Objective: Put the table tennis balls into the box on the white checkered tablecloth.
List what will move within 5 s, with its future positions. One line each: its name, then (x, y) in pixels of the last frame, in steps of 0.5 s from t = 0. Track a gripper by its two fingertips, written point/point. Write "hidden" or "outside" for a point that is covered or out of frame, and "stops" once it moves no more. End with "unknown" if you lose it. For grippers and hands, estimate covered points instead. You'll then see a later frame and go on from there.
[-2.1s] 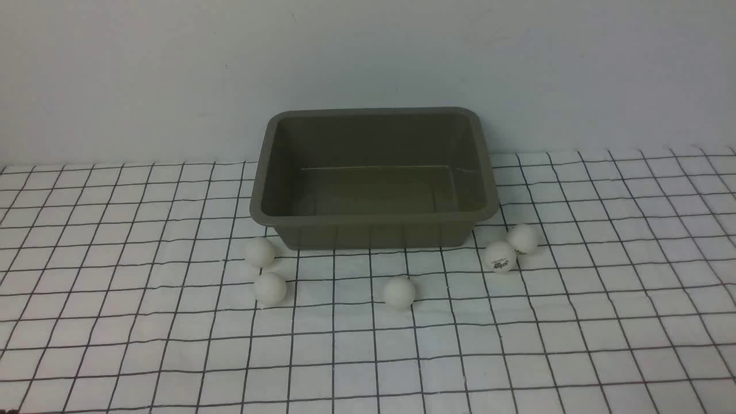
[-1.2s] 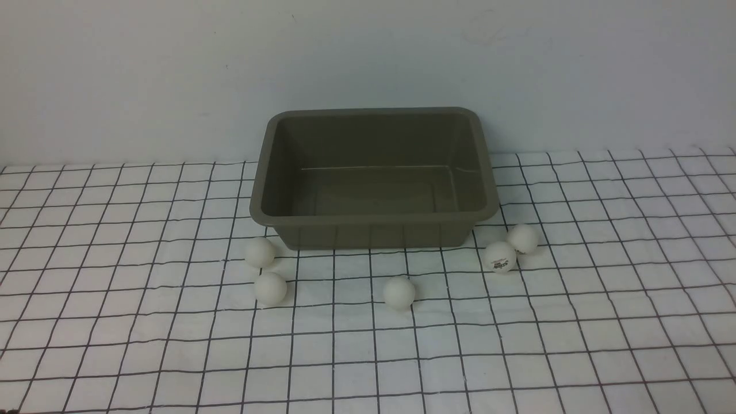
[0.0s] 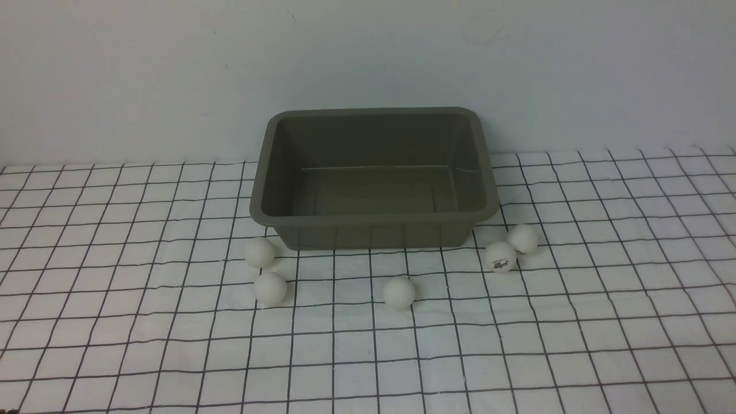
robot's left gripper: outside outside outside outside outside (20, 405)/(20, 405) (41, 388)/(41, 388) (32, 371)/(32, 371) (4, 335)/(6, 335) (64, 344)/(66, 345) (40, 335)/(49, 338)

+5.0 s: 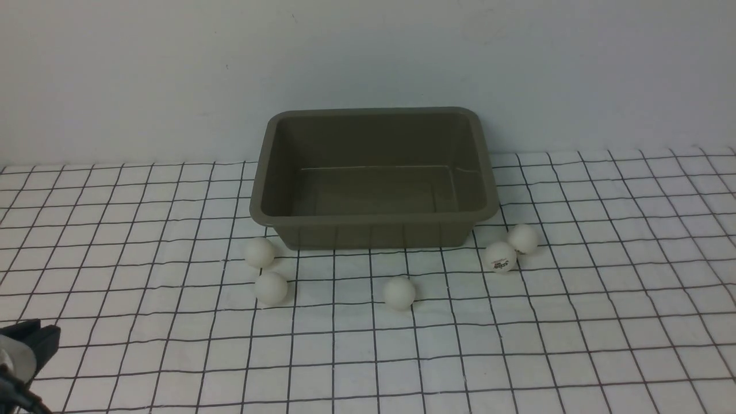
white table tennis ball: (524, 238) (524, 238) (524, 238) (524, 238) (524, 238) (524, 238) (524, 238) (523, 238) (503, 205) (478, 164) (456, 142)
robot's left gripper: (40, 335)/(49, 338) (29, 340)/(73, 360) (29, 340)/(73, 359) (29, 341)/(73, 360) (38, 357)/(80, 377) (37, 357)/(80, 377) (37, 357)/(80, 377) (37, 357)/(80, 377) (37, 358)/(80, 378) (38, 358)/(80, 378) (43, 369)/(84, 390)
robot's right gripper: outside (694, 265)/(725, 251) (624, 209)/(648, 197) (556, 215)/(576, 204) (523, 218)/(549, 206) (520, 232)/(546, 221) (513, 233)/(538, 222) (506, 243)/(530, 232) (507, 240)/(527, 230) (499, 142)/(522, 130) (441, 144)/(461, 132)

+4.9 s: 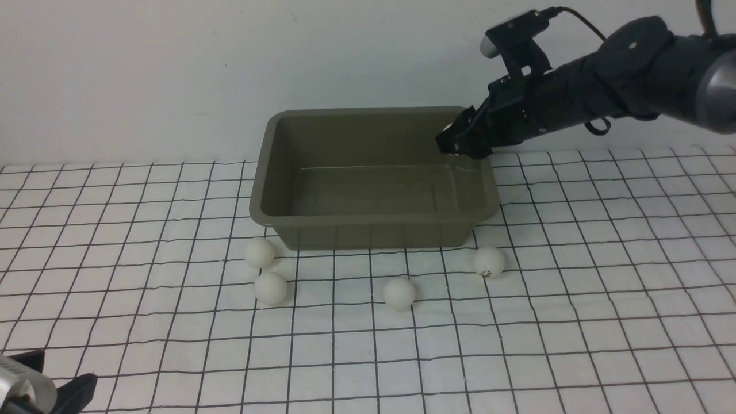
white table tennis ball: (458, 131) (451, 185) (448, 191) (446, 186) (445, 184) (443, 191) stops
white table tennis ball: (490, 262) (490, 262) (490, 262) (490, 262) (490, 262) hidden hidden hidden hidden (527, 215) (513, 168)
robot's left gripper: (41, 365)/(83, 386) (45, 374)/(86, 395) (45, 374)/(86, 395) (45, 374)/(86, 395) (45, 374)/(86, 395) (45, 374)/(86, 395) (47, 380)/(88, 401) stops
robot's right gripper: (442, 142)/(463, 129) (439, 141)/(464, 127) (534, 87)/(567, 65) (564, 130)/(593, 110) (536, 238)/(561, 219) (505, 244)/(532, 227) (478, 267)/(503, 247) (481, 272)/(505, 254) (484, 266)/(502, 252) (547, 227)/(567, 212) (504, 178)/(524, 161)

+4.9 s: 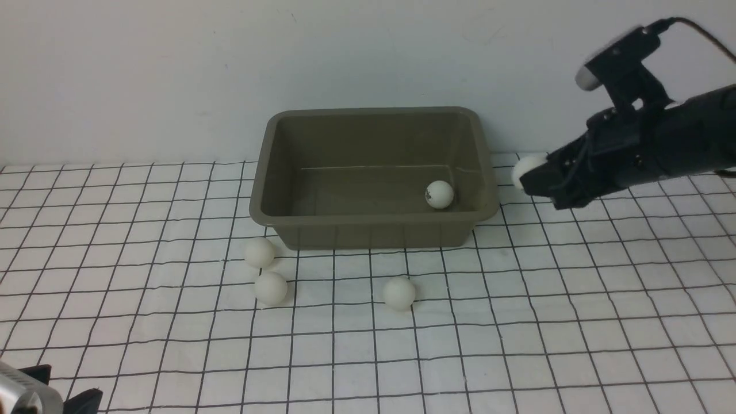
white table tennis ball: (530, 174) (458, 163) (435, 219) (451, 217) (451, 213) (451, 213) hidden (451, 213) hidden hidden hidden
robot's right gripper: (526, 182)/(546, 166) (449, 156)/(467, 142) (433, 158)/(455, 138) (511, 49)/(544, 13) (560, 134)/(585, 104) (463, 251)/(484, 214) (414, 240)/(440, 211) (413, 277)/(439, 255) (390, 288)/(416, 264) (392, 293)/(417, 269) (383, 291)/(407, 267)

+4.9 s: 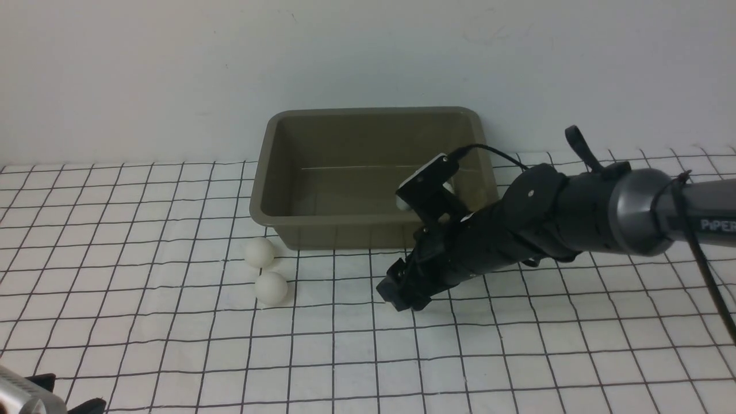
white table tennis ball: hidden hidden hidden hidden (398, 228) (404, 162) (398, 161) (391, 169) (400, 169) stops
robot's left gripper: (50, 390)/(90, 412) (50, 390)/(90, 412) (50, 390)/(90, 412) (50, 390)/(90, 412) (50, 390)/(90, 412) (50, 390)/(90, 412) (50, 390)/(90, 412) (50, 390)/(90, 412) (46, 379)/(87, 400) (50, 378)/(90, 399) (58, 353)/(99, 372)
robot's right gripper: (383, 290)/(408, 266) (382, 296)/(406, 272) (383, 301)/(407, 277) (388, 300)/(406, 282) (386, 258)/(404, 235) (394, 169)/(415, 147) (392, 166)/(419, 137) outside outside outside outside

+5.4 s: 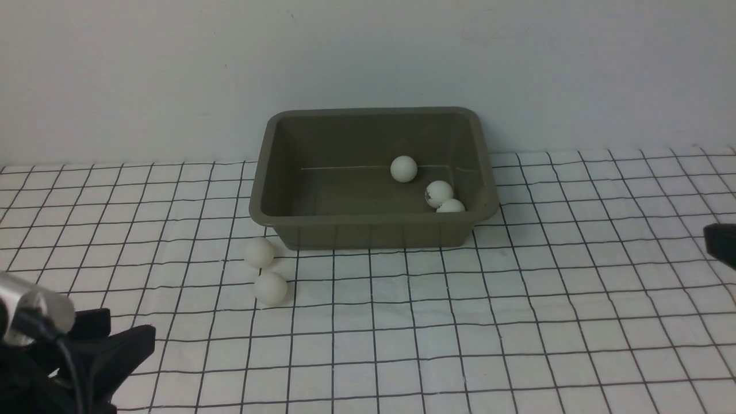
white table tennis ball: (270, 289) (270, 289) (270, 289) (270, 289) (270, 289) hidden hidden (322, 164) (332, 180) (348, 207) (365, 200)
robot's left gripper: (112, 323)/(147, 338) (137, 288)/(167, 299) (215, 276)/(245, 294) (243, 276)/(277, 286) (249, 263)/(282, 270) (257, 287)/(289, 293) (275, 289)/(299, 294) (311, 264)/(332, 275) (325, 150)/(347, 159) (314, 119)/(348, 132) (223, 168)/(260, 182)
robot's right gripper: (715, 238)/outside (708, 230)/outside (711, 220)/outside stops

